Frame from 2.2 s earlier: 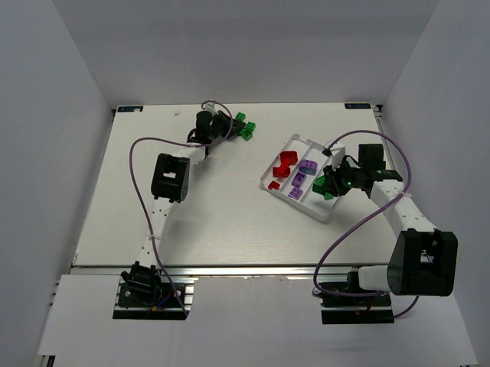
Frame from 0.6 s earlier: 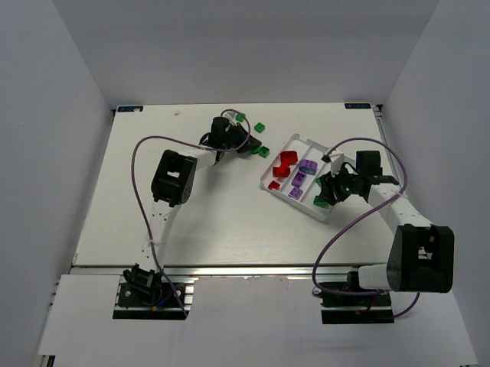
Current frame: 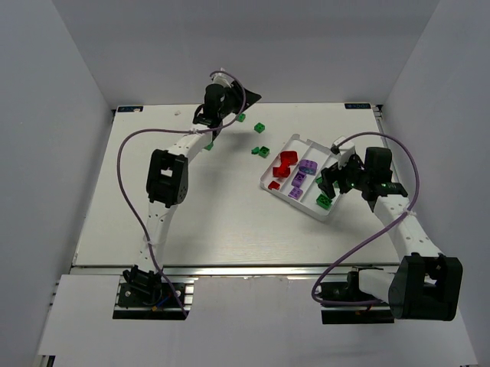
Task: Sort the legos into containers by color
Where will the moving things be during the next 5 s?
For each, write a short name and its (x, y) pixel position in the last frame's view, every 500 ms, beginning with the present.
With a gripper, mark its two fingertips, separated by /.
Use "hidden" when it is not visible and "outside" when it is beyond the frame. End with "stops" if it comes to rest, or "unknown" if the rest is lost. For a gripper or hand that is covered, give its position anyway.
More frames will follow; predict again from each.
green square lego brick: (240, 117) hidden hidden hidden hidden hidden hidden hidden (239, 126) (274, 139) hidden
robot's left gripper: (255, 100)/(260, 97) (243, 115)/(252, 108) (232, 115)/(245, 111) (234, 112)/(249, 113) (230, 115)/(245, 118) (231, 116)/(245, 119) (235, 116)/(243, 118) (236, 120)/(243, 122) (235, 125)/(242, 126) (278, 141)/(284, 142) (316, 190)/(321, 192)
robot's right gripper: (319, 184)/(338, 171) (320, 180)/(331, 173) (318, 184)/(331, 177) (316, 185)/(329, 178) (319, 183)/(332, 177) (320, 182)/(333, 176) (321, 181)/(334, 175) (321, 181)/(334, 175) (321, 179)/(334, 173) (334, 169)/(334, 169) (354, 150)/(355, 150)

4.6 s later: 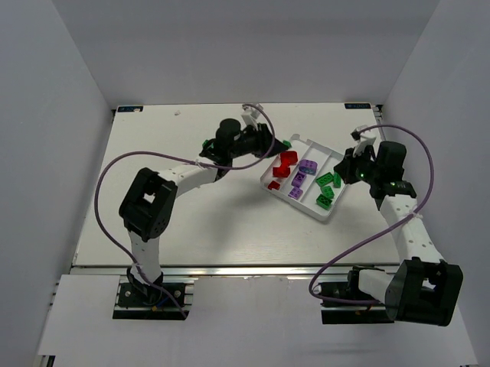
green square lego brick: (286, 144) hidden (317, 191) (317, 190) (316, 189) (316, 189) (316, 189) (316, 189) hidden hidden (316, 187)
robot's left gripper: (282, 146)/(288, 147) (316, 192)/(322, 193) (314, 190)/(323, 192) (305, 188)/(312, 189) (207, 154)/(226, 148) (186, 173)/(205, 162) (183, 176)/(202, 165) (183, 176)/(201, 164) (184, 176)/(202, 163) stops
robot's right gripper: (336, 167)/(336, 167) (355, 150)/(356, 150) (352, 155)/(359, 153) (336, 159)/(360, 152) (302, 131)/(311, 126) (260, 133)/(275, 125) (256, 135)/(272, 127) (253, 130)/(268, 124) (256, 128)/(264, 125) (254, 128)/(260, 125) (281, 122)/(288, 118)

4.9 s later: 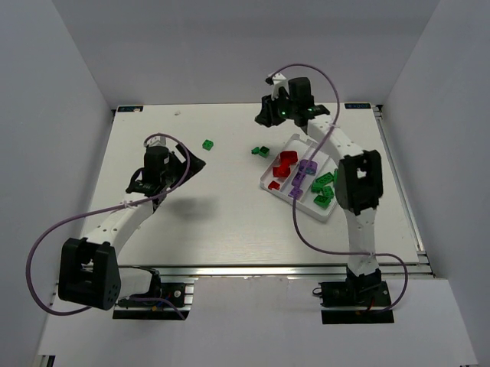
green square lego brick: (207, 144) (207, 144) (207, 144) (207, 144) (207, 144) hidden hidden hidden hidden hidden (296, 170)
robot's left gripper: (186, 175)/(203, 163) (189, 172)/(206, 160) (190, 181)/(206, 169) (189, 179)/(206, 167) (190, 163)/(206, 155) (198, 152)/(217, 154) (198, 146)/(214, 151) (197, 143)/(212, 147) (202, 142)/(209, 144) (223, 145)/(230, 145) (303, 176)/(308, 178)
robot's right gripper: (258, 120)/(265, 116) (321, 152)/(329, 149) (327, 172)/(334, 170) (324, 171)/(339, 167) (325, 167)/(340, 151) (315, 180)/(327, 161) (314, 179)/(326, 161) (314, 179)/(326, 160) (314, 178)/(327, 161) (328, 163)/(331, 161) (338, 154)/(338, 154)

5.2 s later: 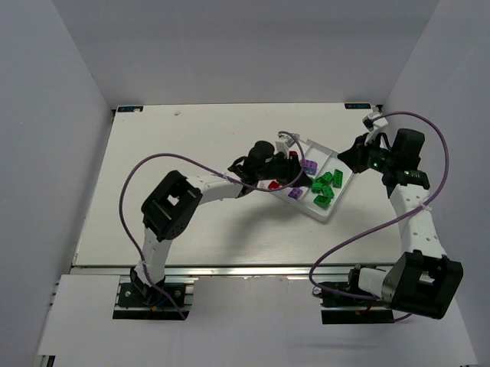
green square lego brick: (310, 181) hidden (309, 199) stops
robot's left gripper: (306, 179)/(311, 181) (316, 189)/(322, 191) (309, 189)/(322, 192) (253, 152)/(263, 151) (204, 165)/(224, 159) (197, 173)/(216, 166) (195, 176)/(214, 168) (195, 176)/(214, 168) (199, 180)/(217, 171) (207, 175)/(224, 167) (217, 173)/(236, 167)
robot's right gripper: (339, 154)/(339, 154) (341, 157)/(341, 157) (335, 162)/(343, 157) (317, 151)/(328, 141) (273, 139)/(287, 126) (263, 148)/(277, 136) (258, 156)/(270, 144) (260, 158)/(269, 149) (262, 157)/(267, 152) (277, 147)/(283, 141) (327, 166)/(335, 162)

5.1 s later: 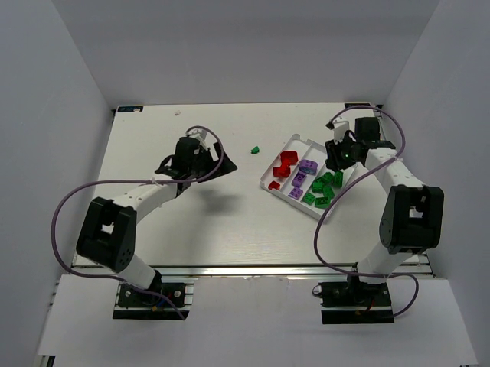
small green lego piece: (255, 151) (255, 151) hidden hidden hidden hidden hidden hidden hidden (315, 193) (315, 193)
robot's left gripper: (217, 173)/(236, 167) (230, 164)/(251, 165) (239, 150)/(259, 156) (249, 145)/(262, 152) (253, 147)/(258, 149) (251, 149)/(255, 150) (302, 170)/(305, 172) (320, 186)/(324, 189) (317, 182)/(329, 188) (256, 145)/(279, 150) (214, 150)/(239, 152)
robot's right gripper: (327, 166)/(335, 162) (331, 164)/(341, 161) (329, 161)/(347, 155) (325, 162)/(338, 151) (328, 162)/(339, 153) (330, 159)/(345, 147) (333, 158)/(350, 147) (339, 163)/(358, 152) (340, 165)/(359, 154) (348, 147)/(369, 138) (351, 142)/(373, 141)

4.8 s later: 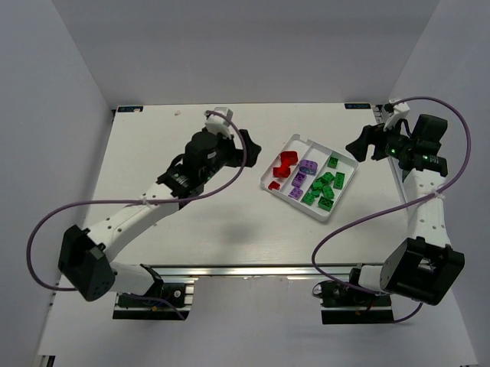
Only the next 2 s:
robot's left gripper: (236, 144)/(260, 147) (211, 150)/(237, 151) (211, 157)/(236, 157) stops
robot's right gripper: (347, 146)/(368, 139) (353, 140)/(375, 141) (355, 142)/(379, 141) (353, 149)/(377, 146) (353, 150)/(377, 147)

